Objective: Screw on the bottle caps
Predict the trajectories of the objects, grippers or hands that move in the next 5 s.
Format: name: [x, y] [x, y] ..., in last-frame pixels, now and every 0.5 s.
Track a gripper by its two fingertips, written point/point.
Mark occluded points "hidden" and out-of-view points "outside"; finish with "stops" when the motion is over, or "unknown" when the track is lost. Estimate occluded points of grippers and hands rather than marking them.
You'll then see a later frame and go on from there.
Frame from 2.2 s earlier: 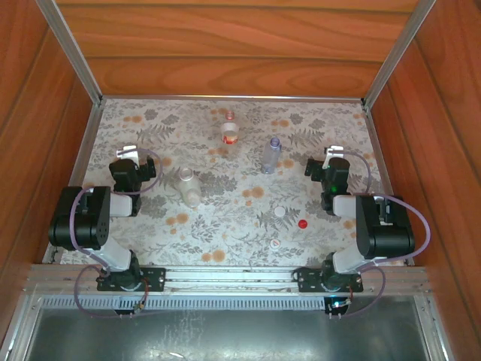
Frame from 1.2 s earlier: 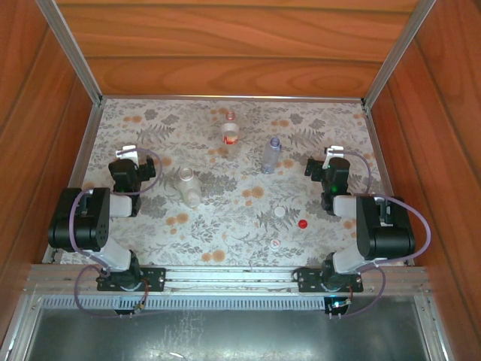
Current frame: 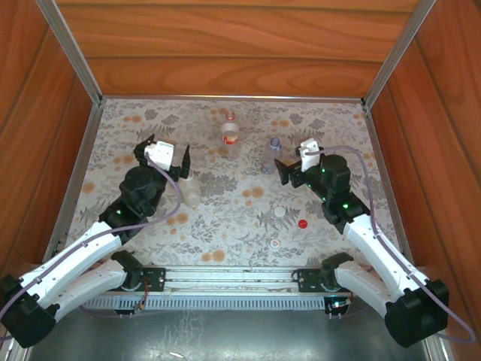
clear plastic bottle: [189, 188] [189, 188] [189, 188] [189, 188] [189, 188] [198, 183] [220, 181] [233, 184] [237, 190] stops
robot's left gripper: [155, 135]/[187, 145] [172, 153]/[201, 165] [175, 170]/[202, 181] [172, 175]/[198, 183] [179, 177]/[200, 184] [188, 178]/[204, 185] [220, 170]/[232, 182] [236, 177]/[245, 194] [233, 177]/[244, 199] [234, 180]/[244, 201] [235, 181]/[243, 199]
robot's right gripper: [275, 160]/[301, 148] [236, 188]/[247, 159] [233, 191]/[243, 163] [232, 192]/[241, 164] [230, 192]/[239, 164] [231, 190]/[242, 162] [241, 195]/[255, 169] [255, 191]/[276, 173] [254, 190]/[276, 174] [249, 187]/[272, 173] [248, 186]/[271, 173]

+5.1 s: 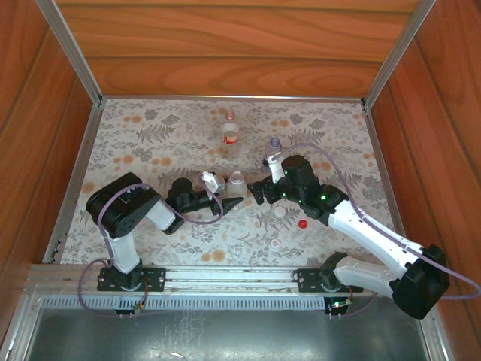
robot's right gripper: [248, 185]/[271, 173] [263, 179]/[289, 174] [272, 199]/[292, 197] [271, 209]/[288, 206] [273, 212]/[287, 210] [274, 212]/[285, 211] [275, 210]/[286, 209] [268, 186]/[280, 184] [261, 169]/[272, 166] [243, 167]/[254, 161] [238, 175]/[248, 168]

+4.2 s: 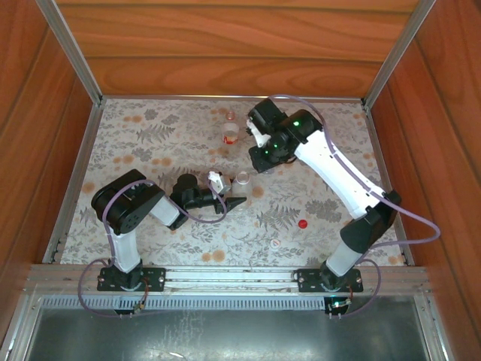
robot's right gripper: [255, 166]/[267, 161] [239, 170]/[250, 164] [238, 178]/[249, 171] [238, 178]/[249, 172] [238, 180]/[249, 173] [232, 179]/[252, 168] [242, 170]/[255, 167] [242, 173]/[249, 171] [246, 180]/[251, 179] [245, 177]/[256, 175] [244, 171]/[248, 170]

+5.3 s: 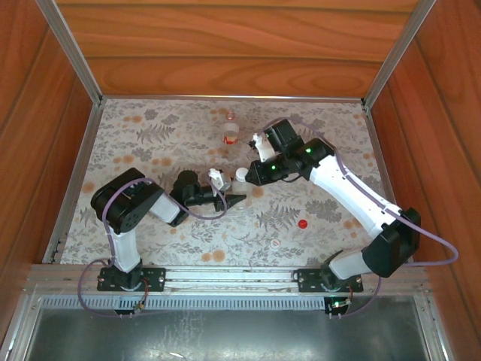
clear plastic bottle: [241, 190] [239, 192] [237, 194] [235, 188] [233, 180] [230, 175] [228, 187] [225, 198] [224, 198] [225, 193] [226, 185]
white bottle cap: [242, 174] [241, 176] [239, 178] [242, 174] [245, 168] [247, 166] [246, 178] [246, 190] [244, 189] [244, 184] [245, 175]
robot's left gripper: [241, 182]/[245, 196] [239, 183]/[244, 197] [238, 185]/[241, 200] [237, 187]/[239, 202] [233, 179]/[238, 193] [233, 163]/[240, 176] [235, 171]/[240, 186] [234, 188]/[236, 204] [232, 193]/[234, 208] [234, 192]/[236, 207] [225, 173]/[231, 187]
robot's right gripper: [246, 180]/[250, 179] [244, 189]/[256, 174] [239, 185]/[240, 163] [237, 186]/[236, 174] [235, 178]/[238, 167] [246, 166]/[255, 164] [245, 183]/[256, 167] [246, 197]/[246, 178] [245, 198]/[243, 184] [243, 196]/[242, 183] [237, 178]/[243, 169]

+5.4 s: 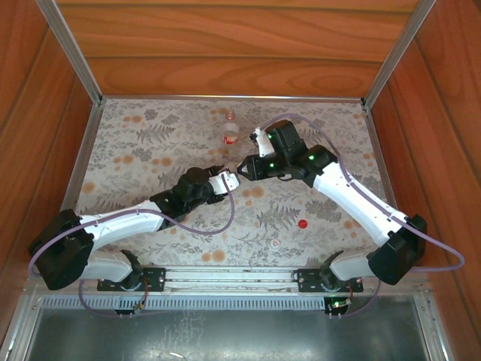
clear plastic bottle: [228, 178] [227, 188] [227, 199] [227, 198] [226, 196] [224, 185] [224, 179] [201, 160] [175, 142] [167, 135] [166, 136]
white bottle cap: [245, 167] [246, 180] [247, 193] [247, 192] [246, 188] [242, 175] [237, 165] [206, 144] [174, 124] [164, 120] [163, 122]
robot's left gripper: [223, 166]/[230, 179] [230, 181]/[234, 196] [236, 194]/[237, 209] [236, 196]/[237, 210] [234, 191]/[236, 205] [226, 178]/[231, 191] [224, 172]/[230, 185] [201, 156]/[212, 164] [172, 140]/[185, 143] [164, 136]/[177, 137] [159, 134]/[181, 137]
robot's right gripper: [239, 170]/[248, 169] [245, 188]/[253, 170] [247, 200]/[247, 181] [246, 199]/[245, 187] [244, 196]/[245, 185] [238, 180]/[245, 176] [237, 180]/[251, 170] [231, 182]/[244, 165] [206, 184]/[219, 162] [201, 181]/[215, 159] [202, 179]/[217, 157]

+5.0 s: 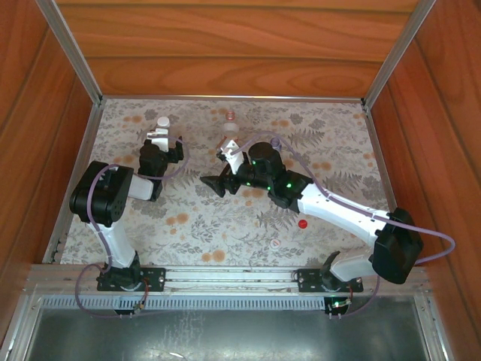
bottle with red label: [230, 134] [230, 134] [230, 134] [230, 134] [230, 134] [230, 134] [230, 134] [231, 135] [232, 142] [234, 160] [233, 174]
robot's left gripper: [159, 134]/[181, 137] [155, 133]/[181, 136] [158, 136]/[186, 141] [193, 137]/[217, 149] [211, 134]/[232, 148] [219, 128]/[238, 141] [225, 127]/[240, 139] [229, 130]/[239, 138] [229, 137]/[238, 145] [236, 158]/[241, 169] [236, 172]/[239, 185]
robot's right gripper: [202, 179]/[217, 157] [208, 177]/[226, 157] [233, 169]/[257, 153] [245, 166]/[270, 152] [246, 169]/[271, 155] [246, 169]/[271, 155] [246, 169]/[270, 155] [246, 169]/[270, 155] [248, 169]/[273, 155] [267, 172]/[294, 165] [290, 199]/[317, 201]

